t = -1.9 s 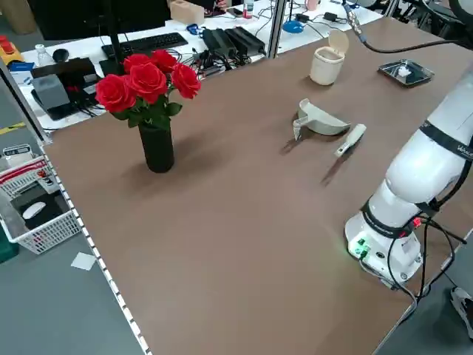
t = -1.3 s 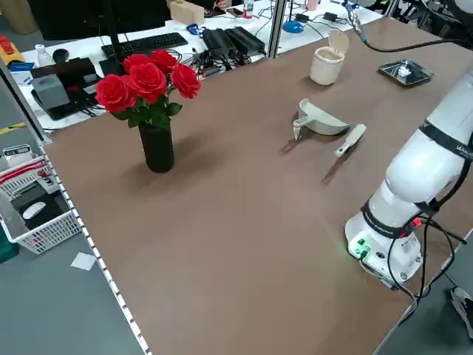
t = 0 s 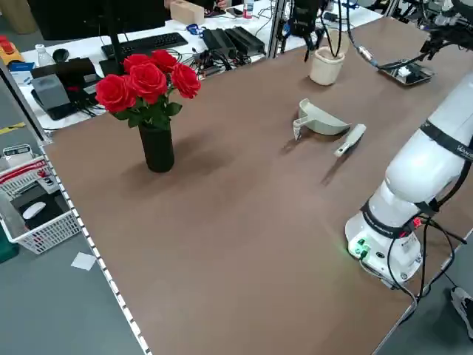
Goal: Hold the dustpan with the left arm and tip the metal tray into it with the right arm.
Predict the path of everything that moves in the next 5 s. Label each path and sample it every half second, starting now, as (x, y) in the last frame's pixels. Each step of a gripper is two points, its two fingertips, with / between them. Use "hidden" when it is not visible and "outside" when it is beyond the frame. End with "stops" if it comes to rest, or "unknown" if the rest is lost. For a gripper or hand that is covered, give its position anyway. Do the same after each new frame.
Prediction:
pale grey-green dustpan: (321, 121) (321, 121) (321, 121) (321, 121) (321, 121) (321, 121) (321, 121) (321, 121) (321, 120) (319, 114) (331, 105)
shiny metal tray: (406, 72) (406, 72) (406, 72) (405, 72) (400, 68) (397, 62) (397, 54) (397, 45) stops
white crumpled paper ball: (404, 72) (404, 72) (404, 72) (403, 71) (398, 68) (395, 62) (395, 54) (395, 45) stops
robot's left gripper: (305, 59)/(283, 52) (311, 86)/(292, 77) (312, 106)/(295, 96) (311, 115)/(295, 104) (309, 124)/(294, 113) (309, 126)/(294, 116) (308, 127)/(294, 118) (305, 129)/(296, 122) (303, 128)/(297, 124) (302, 123)/(296, 118) (308, 107)/(302, 102)
robot's right gripper: (429, 59)/(420, 60) (422, 66)/(416, 67) (419, 68)/(416, 69) (418, 68)/(417, 69) (415, 67)/(414, 67) (411, 53)/(411, 53) (407, 41)/(407, 41) (408, 35)/(408, 35) (412, 30)/(411, 30) stops

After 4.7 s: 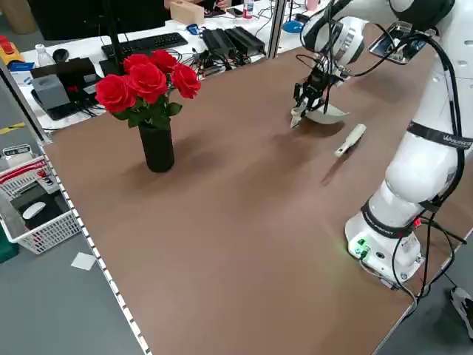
pale grey-green dustpan: (319, 110) (339, 101) (360, 91) (363, 93) (362, 98) (362, 100) stops
shiny metal tray: (398, 43) (398, 45) (399, 48) (397, 55) (394, 63) (392, 66) (390, 66) (389, 65) (388, 65) stops
robot's left gripper: (301, 117)/(295, 112) (316, 98)/(310, 94) (341, 93)/(335, 88) (349, 101)/(343, 97) (346, 103)/(340, 99) stops
robot's right gripper: (413, 29)/(413, 29) (415, 26)/(415, 26) (413, 24)/(412, 24) (412, 28)/(412, 28) (414, 31)/(414, 31) (413, 29)/(413, 29) (414, 26)/(413, 26) (416, 20)/(415, 21) (414, 23)/(413, 24) (417, 17)/(416, 18) (415, 17)/(414, 17)

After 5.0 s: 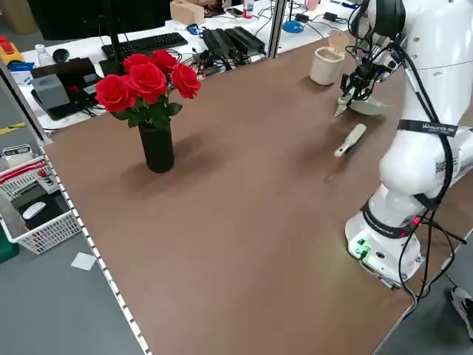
pale grey-green dustpan: (362, 102) (358, 89) (355, 77) (343, 62) (326, 45) (316, 34) (315, 31) (314, 27) (319, 26) stops
shiny metal tray: (386, 62) (389, 47) (391, 31) hidden hidden hidden hidden (408, 65) (406, 70) (404, 73) (404, 75)
robot's left gripper: (347, 106)/(341, 102) (342, 101)/(337, 97) (343, 81)/(336, 77) (328, 54)/(322, 49) (313, 39)/(306, 35) (308, 39)/(302, 34) (309, 34)/(304, 27) (310, 24)/(305, 17) (315, 18)/(312, 10) (319, 16)/(316, 8) (320, 12)/(318, 4)
robot's right gripper: (415, 17)/(414, 17) (414, 5)/(413, 6) outside outside outside (432, 16)/(431, 17) (429, 40)/(429, 40) (425, 56)/(425, 56) (420, 64)/(419, 64) stops

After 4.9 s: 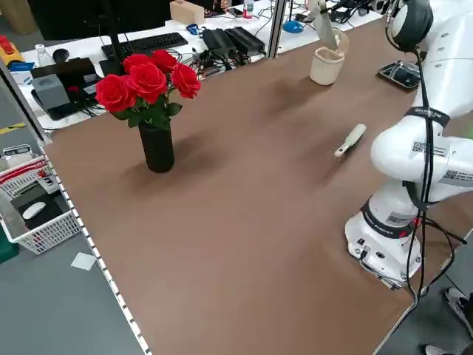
pale grey-green dustpan: (322, 24) (321, 27) (320, 28) (322, 24) (324, 19) (326, 25) (328, 31) (327, 58) (324, 81) (321, 99) (319, 112)
robot's left gripper: (320, 13)/(318, 5) (320, 11)/(320, 3) (320, 11)/(320, 2) (324, 5)/outside (325, 3)/outside (330, 12)/(327, 4) (320, 22)/(314, 15) (314, 55)/(308, 49) (298, 92)/(292, 87) (298, 109)/(292, 104) (301, 119)/(295, 115)
robot's right gripper: (418, 64)/(417, 64) (421, 62)/(419, 61) (425, 38)/(420, 36) outside outside outside outside outside outside stops

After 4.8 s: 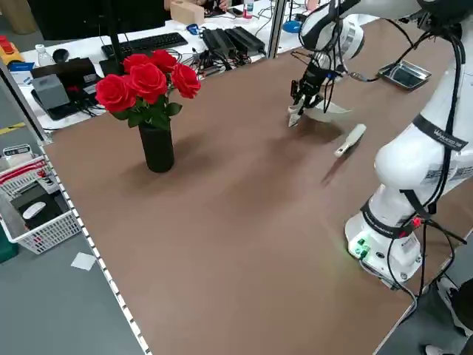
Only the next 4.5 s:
pale grey-green dustpan: (319, 109) (320, 116) (321, 121) stops
robot's left gripper: (299, 115)/(293, 111) (303, 124)/(296, 120) (304, 128)/(297, 124) (313, 127)/(295, 118) (302, 97)/(281, 86) (293, 65)/(268, 56) (289, 27)/(264, 30) outside outside outside

